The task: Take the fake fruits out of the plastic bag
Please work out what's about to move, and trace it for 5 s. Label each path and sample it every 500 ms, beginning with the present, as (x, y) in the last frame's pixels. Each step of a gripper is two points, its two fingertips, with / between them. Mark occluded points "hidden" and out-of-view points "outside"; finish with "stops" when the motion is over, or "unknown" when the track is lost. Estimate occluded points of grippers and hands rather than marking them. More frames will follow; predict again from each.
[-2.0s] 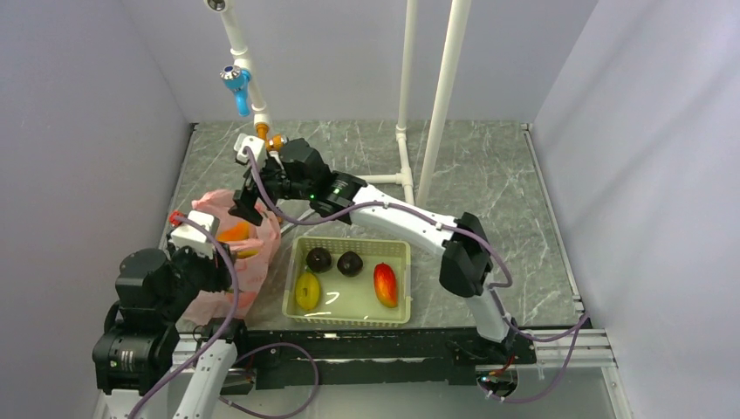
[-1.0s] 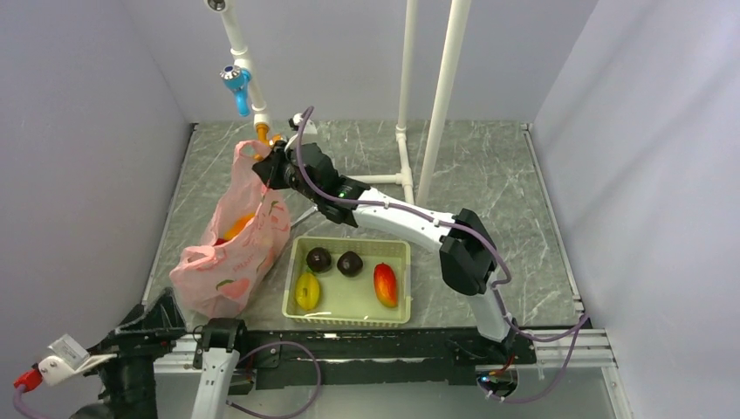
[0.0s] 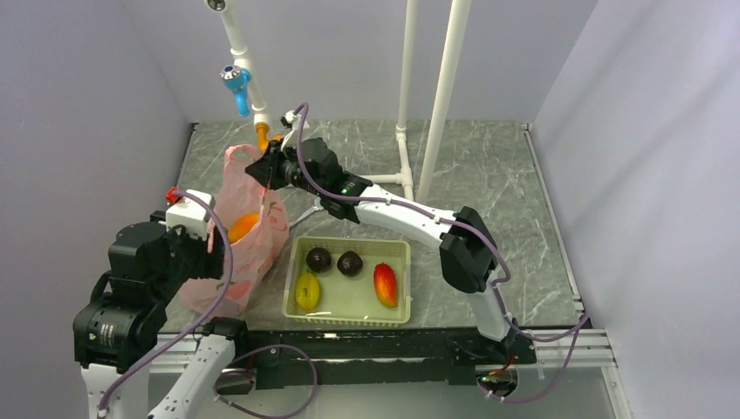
pink plastic bag: (237, 236) (231, 245) (226, 253) (224, 256) (220, 262) (221, 257) (224, 255) (226, 248) (214, 245) (222, 241) (238, 235)
yellow banana: hidden hidden (240, 257) (241, 258) (248, 255) (245, 256) (242, 258) (230, 249) hidden hidden (236, 208)
bunch of purple grapes: hidden hidden hidden hidden hidden hidden (244, 267) hidden hidden hidden (236, 221)
orange mango: (243, 227) (228, 240) (231, 242) (234, 243) (240, 246) (236, 243) (234, 242) (228, 237) (208, 234) hidden hidden
robot's left gripper: (191, 237)/(224, 245) (144, 275)/(144, 275) (155, 271)/(155, 271) (170, 269)/(170, 269) (95, 266)/(150, 259) (186, 181)/(234, 191) (211, 181)/(248, 195) (202, 161)/(202, 161) (176, 149)/(176, 149) (192, 141)/(192, 141) (230, 173)/(266, 186)
robot's right gripper: (247, 169)/(249, 168) (254, 174)/(254, 174) (260, 199)/(292, 206) (239, 234)/(272, 246) (268, 252)/(268, 252) (262, 242)/(262, 242) (257, 244)/(257, 244) (263, 244)/(265, 243) (231, 262)/(232, 261) (233, 267)/(234, 267) (276, 282)/(288, 272)

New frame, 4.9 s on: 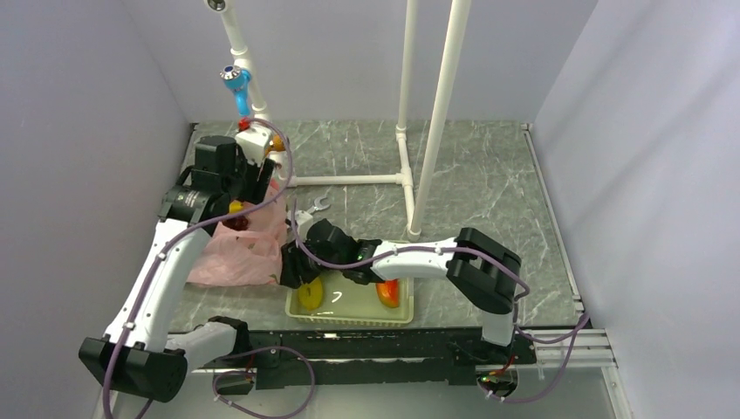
pink plastic bag: (238, 236) (231, 218) (228, 215) (228, 214) (222, 211) (235, 224) (237, 239) (244, 251) (253, 259) (251, 255) (249, 247)
pale green basket: (350, 281) (350, 281) (350, 281) (350, 281) (350, 281) (350, 281) (350, 281) (354, 281) (363, 280) (371, 280) (371, 280)
yellow banana: (236, 208) (231, 208) (236, 208) hidden hidden (240, 236) (239, 236) (243, 238) (243, 241) (235, 239) (236, 236)
bunch of purple grapes: (236, 221) hidden hidden hidden hidden (240, 248) (234, 258) (235, 262) (238, 263) stops
orange mango: hidden (217, 198) (227, 197) hidden hidden (242, 220) (244, 220) hidden hidden hidden (240, 226)
yellow starfruit: (311, 291) (311, 291) (311, 291) (311, 291) (311, 291) (311, 291) (311, 291) (313, 292) (326, 295) (342, 296) (342, 296)
red-orange mango: (387, 286) (387, 286) (387, 286) (387, 286) (387, 286) (387, 286) (387, 286) (389, 286) (396, 284) stops
dark round plum: hidden hidden (321, 259) (321, 259) (321, 259) (321, 259) hidden hidden (331, 259) stops
dark round plum: hidden hidden (353, 264) (353, 264) (353, 264) (353, 264) hidden hidden (364, 260) (380, 259) (382, 260)
robot's left gripper: (236, 175)/(262, 186) (211, 224)/(249, 226) (239, 233)/(271, 230) (234, 204)/(266, 217) (248, 213)/(248, 213) (231, 240)/(231, 240) (208, 265)/(208, 265) (208, 272)/(208, 272) (214, 269)/(214, 269) (211, 271)/(211, 271) (217, 267)/(217, 267)
robot's right gripper: (276, 281)/(286, 273) (281, 283)/(300, 263) (302, 260)/(321, 242) (306, 257)/(325, 239) (301, 246)/(319, 231) (240, 231)/(260, 212) (242, 248)/(258, 232) (222, 266)/(229, 254) (273, 298)/(277, 292) (245, 260)/(260, 243) (243, 251)/(261, 230)

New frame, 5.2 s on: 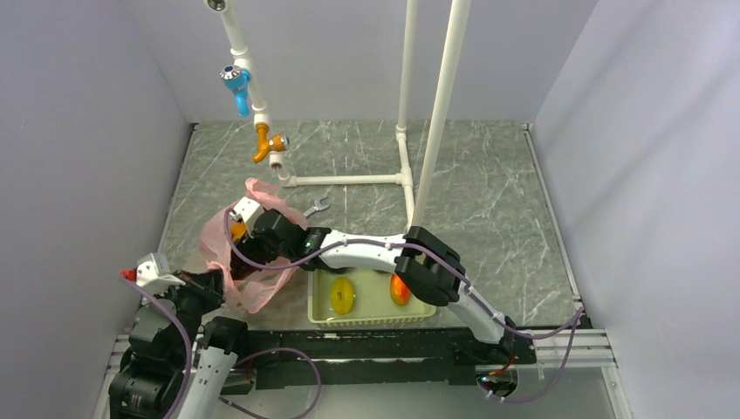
yellow banana: hidden (236, 242) (238, 246) (234, 235) (311, 231) (373, 232) (368, 269) (369, 289) stops
robot's right gripper: (248, 255)/(265, 234) (246, 245)/(254, 235) (251, 245)/(257, 236) (256, 234)/(265, 225) (333, 235)/(342, 225) (390, 236)/(399, 231) (380, 266)/(389, 261) (369, 257)/(393, 242) (298, 265)/(310, 247) (274, 260)/(280, 251) (234, 263)/(240, 254)

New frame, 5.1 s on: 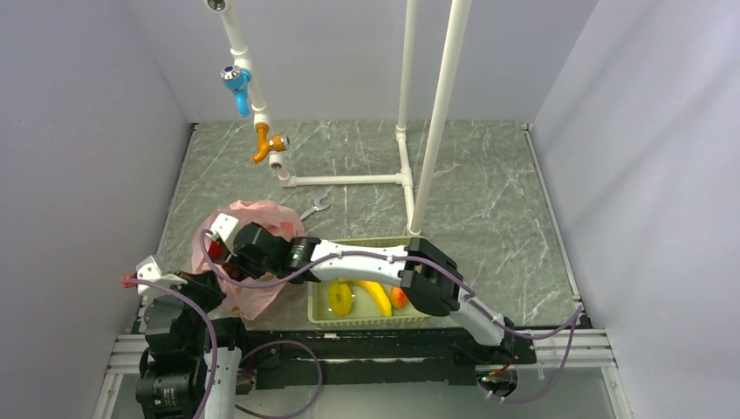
bunch of purple grapes: (244, 264) (239, 261) (237, 260) (238, 260) (240, 259) (241, 259) (267, 254) (337, 248) (360, 259) (358, 275) (356, 290)
robot's right gripper: (243, 263)/(248, 254) (248, 258)/(266, 230) (247, 256)/(256, 242) (251, 246)/(252, 246) (244, 237)/(244, 237) (238, 241)/(239, 240) (256, 221)/(256, 221) (357, 206)/(357, 205) (364, 262)/(370, 258) (353, 266)/(373, 251) (288, 251)/(303, 236)

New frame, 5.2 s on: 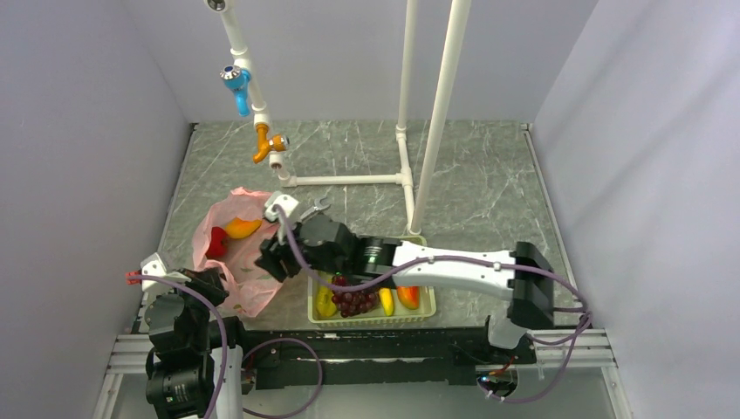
pink plastic bag: (247, 250) (250, 245) (249, 244) (248, 247) (252, 246) (252, 250) (249, 258) (248, 249) (246, 250) (256, 250) (269, 249)
orange mango: (242, 228) (250, 226) (246, 228) hidden hidden hidden hidden (237, 234) (240, 233) (261, 228) (286, 221)
red apple: (217, 237) (220, 249) (224, 249) (226, 250) (227, 250) hidden hidden (223, 250) (219, 251) (238, 252) (262, 252)
green fruit: hidden hidden (210, 279) (213, 275) (217, 273) hidden hidden hidden hidden hidden (251, 271)
robot's left gripper: (214, 267)/(214, 267) (204, 269)/(204, 269) (189, 275)/(189, 275) (202, 266)/(202, 266) (208, 260)/(208, 260) (215, 256)/(215, 256) (221, 258)/(221, 258) (216, 266)/(216, 266) (219, 273)/(219, 273) (219, 275)/(219, 275) (225, 272)/(225, 272)
robot's right gripper: (256, 261)/(268, 244) (238, 270)/(247, 257) (246, 242)/(262, 224) (234, 250)/(254, 225) (234, 277)/(247, 251) (223, 293)/(233, 262) (226, 292)/(233, 273) (235, 269)/(242, 256) (250, 255)/(259, 241) (275, 262)/(283, 247) (259, 274)/(265, 261)

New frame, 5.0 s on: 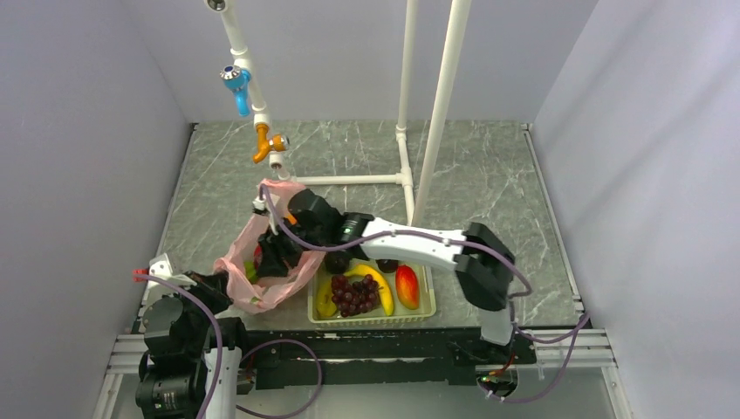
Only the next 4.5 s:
red apple: (262, 252) hidden (269, 256) (268, 256) (268, 256) (268, 256) (268, 256) (267, 257) hidden (246, 262)
dark red fruit: hidden hidden (265, 254) (365, 216) hidden hidden hidden hidden hidden hidden
robot's left gripper: (225, 272)/(225, 272) (227, 271)/(227, 271) (228, 275)/(228, 275) (222, 285)/(222, 285) (225, 285)/(225, 285) (226, 285)/(226, 285) (227, 285)/(227, 285) (222, 287)/(222, 287) (223, 285)/(223, 285) (228, 280)/(228, 280)
robot's right gripper: (258, 274)/(264, 261) (256, 304)/(260, 292) (244, 272)/(246, 254) (359, 225)/(372, 211) (374, 264)/(387, 255) (363, 262)/(390, 245) (343, 276)/(355, 245) (266, 273)/(274, 256) (265, 275)/(280, 253) (259, 282)/(277, 252)

